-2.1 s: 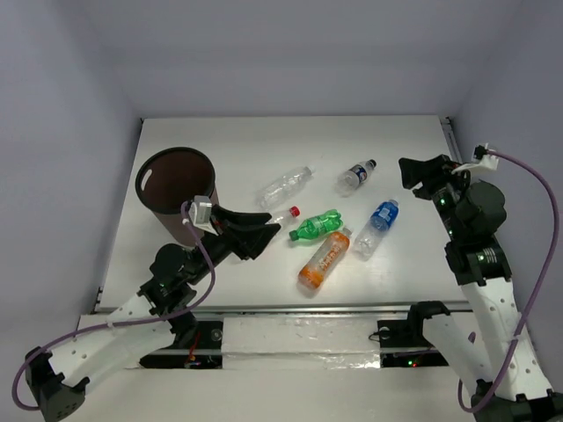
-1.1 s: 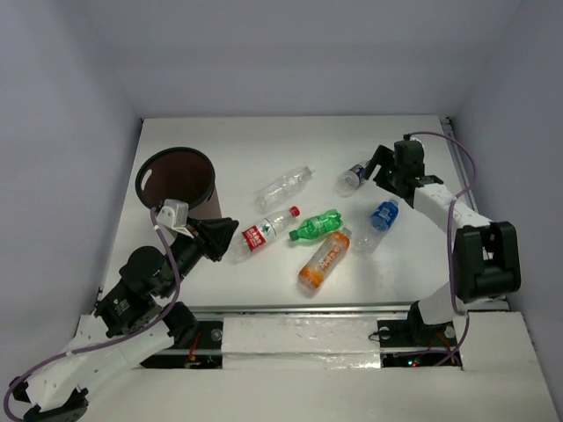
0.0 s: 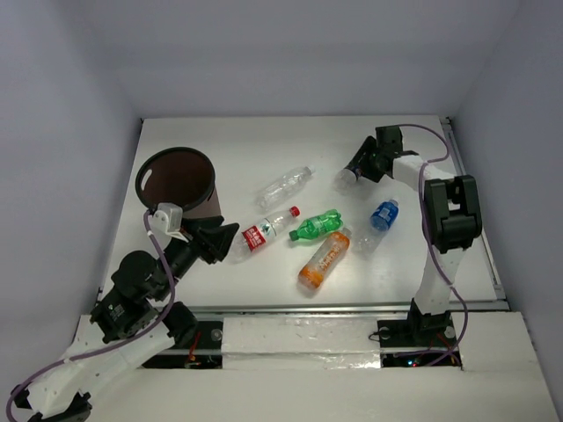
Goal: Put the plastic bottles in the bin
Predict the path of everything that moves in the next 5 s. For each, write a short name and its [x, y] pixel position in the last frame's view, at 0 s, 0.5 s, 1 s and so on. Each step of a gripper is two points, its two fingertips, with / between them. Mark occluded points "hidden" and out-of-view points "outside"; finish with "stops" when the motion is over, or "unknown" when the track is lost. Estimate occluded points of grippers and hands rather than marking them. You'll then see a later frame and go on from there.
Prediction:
small clear bottle with black cap: [353, 173] [350, 168] [344, 157] [270, 83] [180, 130] [164, 176] hidden hidden hidden hidden hidden
left gripper: [223, 218]/[238, 226] [216, 221]/[231, 230] [211, 222]/[225, 230] [179, 216]/[193, 221] [172, 212]/[180, 215] [174, 211]/[181, 214] [182, 208]/[190, 212] [269, 214]/[277, 219] [318, 210]/[328, 218] [330, 206]/[345, 215] [328, 208]/[347, 216]
right gripper: [362, 177]/[348, 165] [359, 172]/[343, 161] [350, 165]/[333, 154] [255, 95]/[264, 84] [170, 139]/[183, 125] [163, 162]/[183, 136] [209, 161]/[218, 150] [346, 179]/[339, 152] [363, 212]/[356, 184] [373, 226]/[366, 197] [370, 229]/[364, 201]

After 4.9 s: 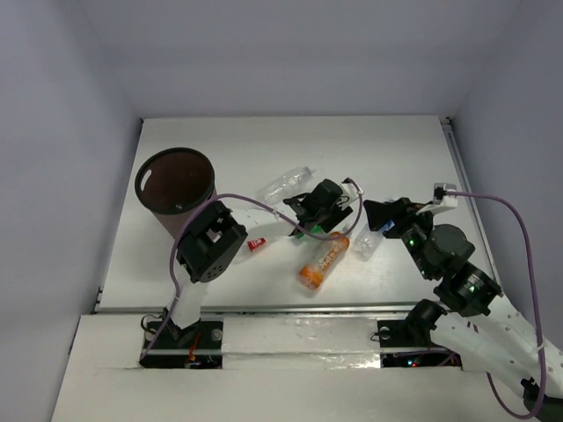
green bottle: [320, 224] [318, 216] [316, 216] [280, 130] [188, 147] [174, 160] hidden hidden hidden hidden hidden
orange-label bottle: [325, 258] [325, 258] [325, 258] [325, 258] [325, 258] [325, 258] [325, 258] [323, 256] [324, 227] [322, 189] [230, 118]
left gripper: [329, 208]/[347, 216] [324, 202]/[341, 214] [320, 202]/[338, 214] [273, 119]/[297, 123] [177, 137]/[198, 131] [161, 145]/[180, 138] [181, 144]/[198, 138] [233, 186]/[245, 193] [231, 205]/[247, 219] [217, 209]/[237, 228] [154, 202]/[179, 217]
right gripper: [370, 229]/[364, 201] [369, 229]/[363, 201] [369, 229]/[363, 201] [372, 231]/[365, 202] [362, 235]/[352, 208] [357, 246]/[344, 223] [350, 259]/[336, 244] [344, 259]/[325, 252] [331, 224]/[329, 216] [314, 181]/[329, 172] [217, 114]/[233, 106]

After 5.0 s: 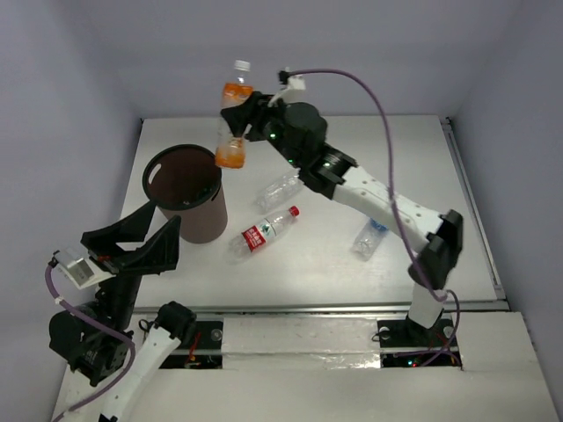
orange-label bottle: [234, 117] [178, 134] [177, 187] [186, 183] [188, 184] stops
clear bottle with red cap and label: [263, 233] [263, 233] [263, 233] [263, 233] [263, 233] [263, 233] [273, 241] [285, 197] [177, 118] [166, 158] [168, 167]
left gripper: [154, 202]/[179, 217] [150, 203]/[176, 215] [176, 200]/[198, 208] [249, 189]/[257, 200] [279, 191]/[290, 208] [276, 203]/[295, 212] [288, 213]/[307, 223] [289, 172]/[307, 177] [157, 112]/[186, 101] [146, 145]/[166, 138] [136, 161]/[164, 149]
right gripper: [221, 113]/[238, 105] [161, 132]/[180, 121] [192, 138]/[203, 120] [294, 180]/[286, 149] [337, 219]/[330, 190] [344, 229]/[336, 200] [347, 230]/[339, 200] [374, 234]/[366, 200] [354, 235]/[343, 205] [352, 237]/[341, 206] [341, 237]/[330, 209]

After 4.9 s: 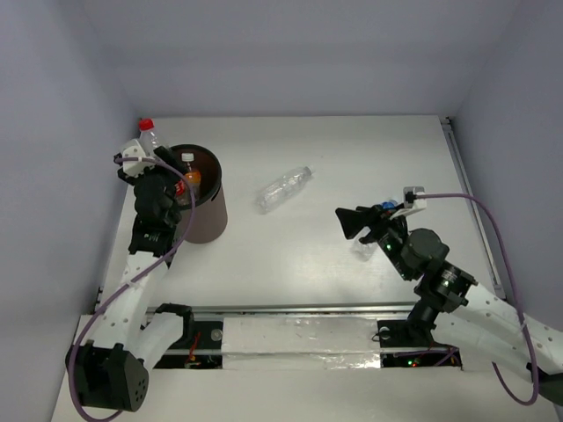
clear unlabelled bottle: [285, 188] [285, 188] [285, 188] [286, 189] [290, 191] [294, 193] [289, 179] [249, 141] [211, 128] [199, 153] [196, 170]
left gripper: [144, 154]/[165, 148] [117, 177]/[160, 152] [149, 170]/[164, 166] [186, 199]/[194, 200] [184, 207]/[193, 209] [182, 215]/[191, 217] [173, 213]/[191, 218] [145, 211]/[166, 214] [130, 208]/[151, 211] [134, 205]/[156, 208] [140, 200]/[162, 204]
right gripper: [347, 238]/[336, 209] [320, 226]/[312, 204] [313, 195]/[307, 181] [300, 186]/[282, 177] [307, 190]/[283, 179] [314, 194]/[284, 180] [302, 186]/[278, 177] [259, 157]/[238, 150] [220, 147]/[199, 142] [205, 164]/[182, 161] [205, 168]/[183, 167]

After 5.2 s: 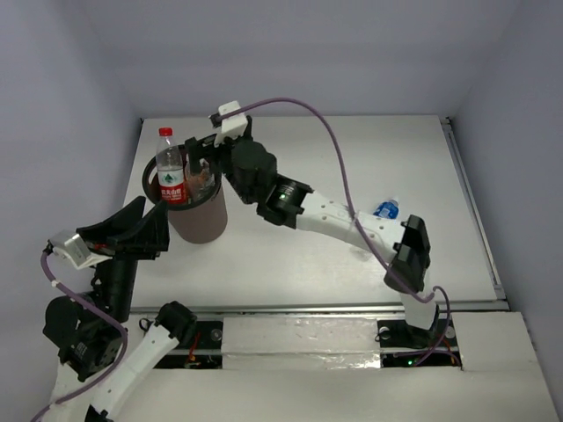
clear unlabelled bottle: [199, 174] hidden [172, 191] [172, 191] [172, 191] [172, 191] hidden [172, 191] stops
blue-label bottle: [376, 229] [376, 229] [376, 229] [376, 229] [377, 223] [316, 156] [200, 115] [193, 139] [193, 150] [191, 157] [192, 158]
left gripper: [143, 197]/[165, 201] [212, 178]/[221, 181] [324, 188]/[335, 195] [378, 204]/[402, 216] [376, 207]/[397, 224] [310, 145]/[334, 150] [180, 114]/[212, 101] [174, 134]/[203, 125] [164, 143]/[210, 129] [151, 141]/[206, 128] [151, 125]/[196, 120]
right gripper: [211, 164]/[190, 164] [267, 166]/[261, 132] [391, 193]/[392, 158] [419, 216]/[419, 182] [416, 220]/[415, 185] [405, 220]/[402, 185] [385, 220]/[380, 184] [379, 223]/[373, 188] [371, 224]/[365, 189] [376, 224]/[369, 188] [390, 223]/[383, 186]

